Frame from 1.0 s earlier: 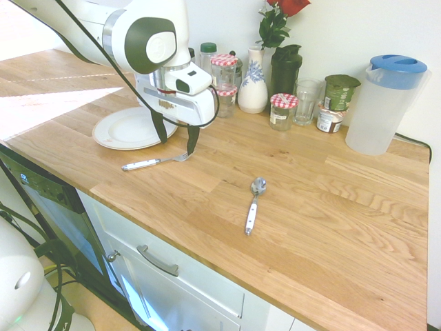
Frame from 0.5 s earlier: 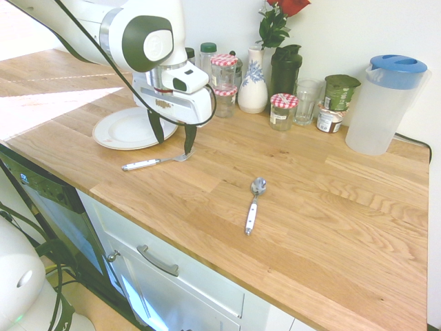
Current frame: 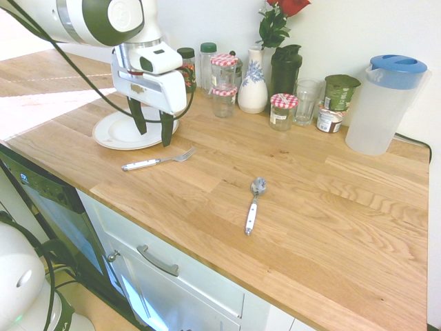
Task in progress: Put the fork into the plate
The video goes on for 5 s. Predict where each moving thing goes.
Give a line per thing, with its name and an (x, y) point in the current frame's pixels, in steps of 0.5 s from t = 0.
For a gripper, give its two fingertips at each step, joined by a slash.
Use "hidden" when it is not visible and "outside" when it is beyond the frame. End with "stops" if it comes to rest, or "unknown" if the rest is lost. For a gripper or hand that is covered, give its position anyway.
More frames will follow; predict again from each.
fork with white handle: (158, 161) (158, 161) (158, 161) (158, 161) (158, 161) (160, 162) (163, 165) (166, 164) (179, 152) (166, 125) (144, 119)
robot gripper: (143, 134)/(166, 146) (127, 144)/(143, 160) (126, 151)/(139, 169) (134, 158)/(144, 177) (139, 161)/(147, 179) (142, 165)/(147, 177) (145, 171)/(147, 174) (148, 170)/(150, 173) (163, 159)/(165, 162) (150, 134)/(152, 136) (131, 127)/(133, 129)

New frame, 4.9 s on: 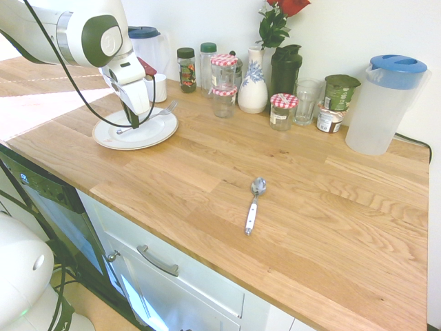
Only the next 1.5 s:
fork with white handle: (147, 118) (135, 123) (132, 128) (133, 129)
robot gripper: (134, 126)/(136, 128) (122, 130)/(124, 132) (118, 133)/(121, 136) (118, 133)/(122, 137)

